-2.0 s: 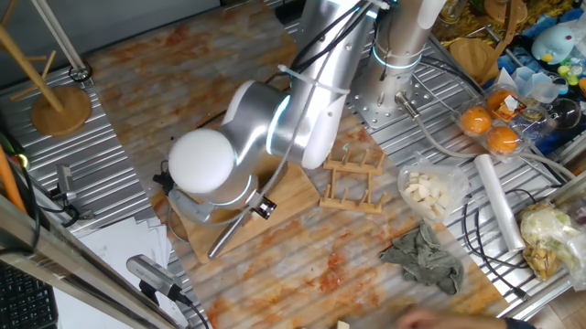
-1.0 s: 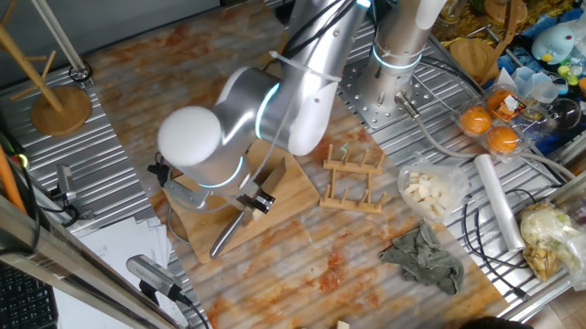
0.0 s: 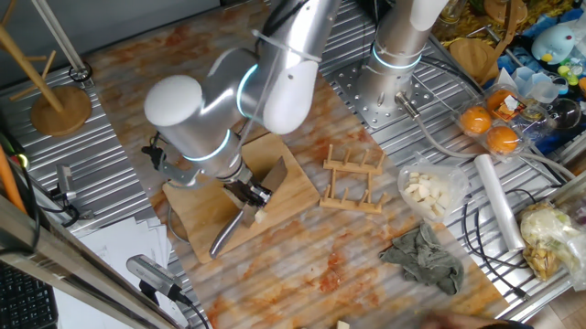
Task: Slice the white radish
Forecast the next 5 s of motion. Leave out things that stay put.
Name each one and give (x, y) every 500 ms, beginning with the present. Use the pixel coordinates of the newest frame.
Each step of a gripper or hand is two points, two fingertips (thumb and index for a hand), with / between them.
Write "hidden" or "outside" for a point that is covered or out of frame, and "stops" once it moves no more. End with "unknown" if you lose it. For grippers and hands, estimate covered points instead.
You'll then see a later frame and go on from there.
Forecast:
steel kitchen knife: (251, 205) (247, 201) (244, 198) (240, 195) (238, 195) (235, 195) (233, 195) (234, 197) (241, 197) (246, 197) (248, 193)
human hand: (430, 327)/(421, 324) (414, 327)/(407, 322) (397, 327)/(392, 320) (384, 327)/(381, 318) stops
gripper: (262, 206)/(261, 206) (261, 200)/(260, 200) (256, 196)/(256, 196) (252, 197)/(251, 197) (244, 200)/(244, 200) (245, 199)/(244, 198) (246, 197)/(245, 197) (248, 197)/(248, 197) (251, 199)/(251, 198) (259, 202)/(259, 201) (261, 200)/(260, 200)

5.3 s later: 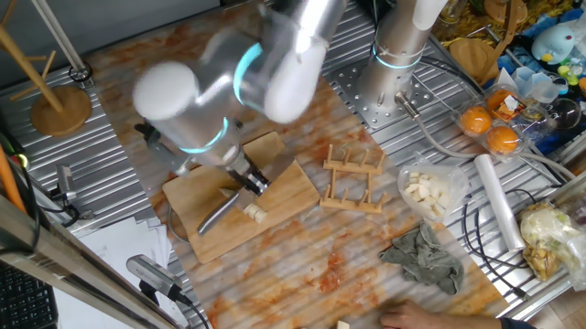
steel kitchen knife: (250, 191) (239, 197) (235, 199) (236, 199) (237, 198) (248, 195) stops
gripper: (261, 188)/(260, 188) (248, 198)/(248, 198) (246, 199)/(246, 199) (244, 197)/(244, 197) (246, 197)/(246, 197) (263, 192)/(263, 191) (261, 194)/(261, 193) (260, 195)/(260, 195) stops

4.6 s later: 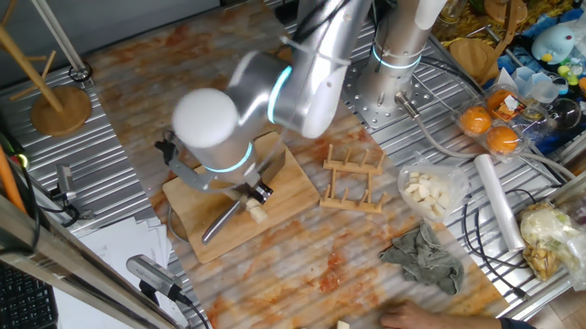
steel kitchen knife: (247, 196) (249, 198) (252, 198) (246, 192) (240, 192) (234, 194) (235, 194) (237, 192) (238, 191) (241, 189) (243, 188)
white radish slice: (253, 205) (254, 206) (256, 203) (253, 200) (246, 201) (241, 203) (241, 203) (243, 201) (244, 200) stops
gripper: (256, 195)/(256, 194) (257, 197)/(257, 197) (258, 196)/(258, 195) (257, 191)/(257, 191) (250, 190)/(250, 190) (245, 190)/(245, 190) (244, 191)/(244, 191) (244, 193)/(243, 193) (248, 190)/(247, 189) (252, 186)/(252, 186) (253, 187)/(252, 187)

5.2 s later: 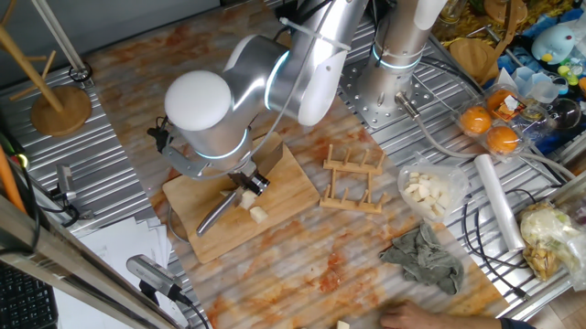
white radish slice: (248, 198) (263, 200) (278, 200) (288, 195) (298, 190) stops
human hand: (384, 327)/(380, 319) (384, 327)/(380, 319) (384, 327)/(380, 319) (384, 327)/(380, 319) (384, 327)/(380, 319) (384, 327)/(380, 319) (372, 323)/(368, 313) (315, 300)/(310, 281) (258, 277)/(251, 249) (229, 254)/(228, 224) (241, 253)/(244, 225)
gripper: (253, 187)/(252, 187) (254, 188)/(254, 188) (267, 185)/(266, 184) (264, 182)/(264, 182) (258, 180)/(257, 180) (250, 187)/(250, 187) (247, 191)/(246, 190) (246, 197)/(245, 196) stops

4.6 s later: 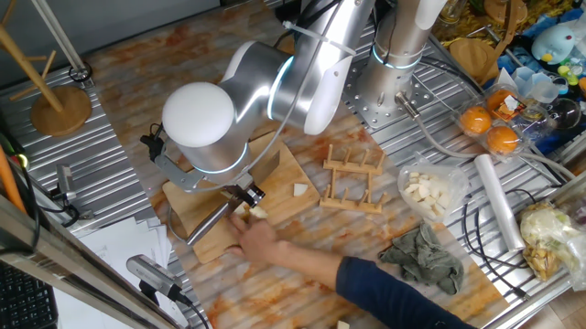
steel kitchen knife: (237, 196) (237, 196) (235, 194) (234, 190) (233, 188) (235, 188) (238, 190) (242, 192) (240, 189) (233, 185) (227, 182)
white radish slice: (261, 214) (269, 216) (277, 214) stops
white radish slice: (300, 189) (300, 189) (300, 189) (289, 196) (283, 200) stops
white radish slice: (240, 209) (250, 210) stops
human hand: (227, 249)/(228, 219) (244, 254)/(248, 227) (264, 250)/(262, 229) (285, 233)/(280, 210) (332, 239)/(322, 213) (415, 280)/(401, 251) (425, 277)/(411, 261) (388, 308)/(385, 296) (384, 309)/(387, 298) stops
gripper: (246, 196)/(246, 196) (246, 196)/(246, 196) (245, 193)/(245, 193) (241, 187)/(241, 186) (240, 187)/(240, 187) (243, 186)/(242, 185) (246, 186)/(246, 186) (247, 189)/(247, 189) (247, 187)/(246, 186) (246, 174)/(246, 174) (235, 179)/(235, 179)

